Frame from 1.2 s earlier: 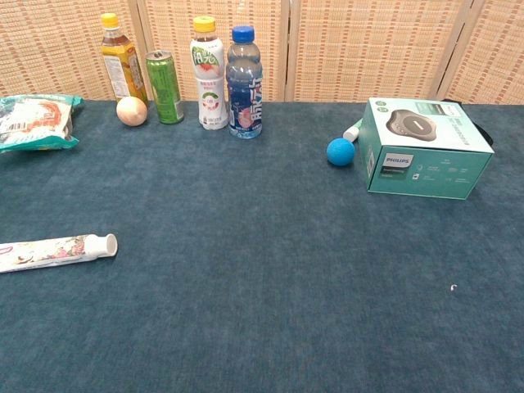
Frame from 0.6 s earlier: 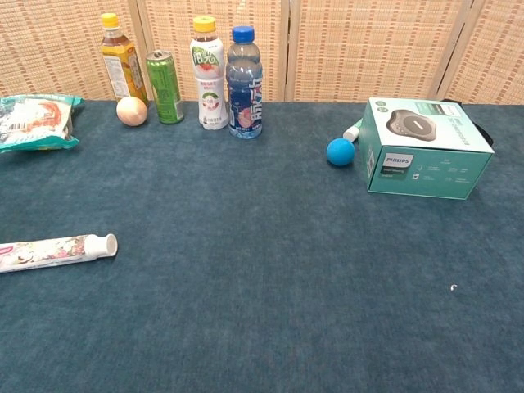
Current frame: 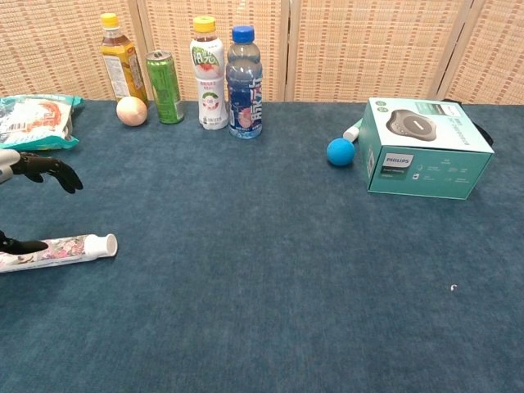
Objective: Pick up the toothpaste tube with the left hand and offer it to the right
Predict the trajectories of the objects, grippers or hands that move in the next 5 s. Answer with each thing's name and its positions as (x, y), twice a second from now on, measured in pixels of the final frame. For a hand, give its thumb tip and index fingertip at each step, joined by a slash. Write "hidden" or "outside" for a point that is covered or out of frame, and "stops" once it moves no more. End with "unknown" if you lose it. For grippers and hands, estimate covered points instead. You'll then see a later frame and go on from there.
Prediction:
white floral toothpaste tube: (55, 251) (55, 251) (53, 245) (54, 238) (57, 231) (58, 222) (90, 182) (143, 156) (174, 141) (195, 127) (198, 120)
left robot hand: (47, 246)/(81, 188) (50, 263)/(84, 209) (49, 261)/(75, 215) (52, 254)/(72, 216) (57, 246)/(72, 219) (63, 234)/(69, 210) (92, 196)/(96, 170) (140, 174)/(148, 139) (169, 161)/(181, 117) (188, 150)/(205, 96) (192, 144)/(212, 82)
right robot hand: outside outside outside outside outside outside outside outside outside (323, 92)/(270, 26) (288, 98)/(236, 36)

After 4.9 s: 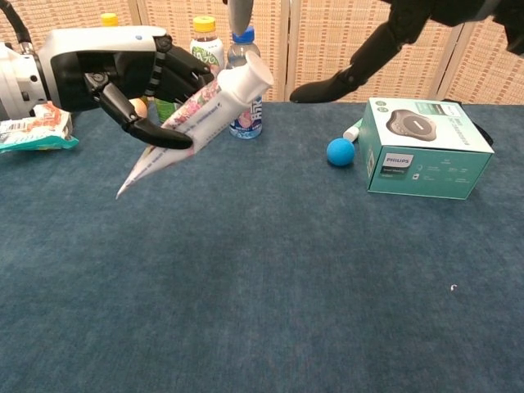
white floral toothpaste tube: (198, 120) (198, 120) (201, 122) (202, 119) (199, 112) (192, 101) (175, 74) (161, 75) (154, 128) (147, 185) (159, 199)
left robot hand: (192, 143)/(212, 82) (192, 145)/(213, 83) (194, 147)/(216, 83) (197, 145)/(215, 83) (198, 141)/(211, 80) (196, 127)/(206, 67) (185, 85)/(194, 36) (171, 85)/(180, 39) (160, 141)/(172, 96) (151, 193)/(156, 173) (127, 189)/(151, 172)
right robot hand: (292, 97)/(238, 33) (273, 102)/(228, 47) (266, 102)/(239, 63) (262, 95)/(243, 58) (255, 78)/(242, 39) (250, 60)/(243, 18) (251, 29)/(248, 2) (253, 11)/(248, 0) outside (405, 0)/(386, 0) (421, 1)/(405, 0)

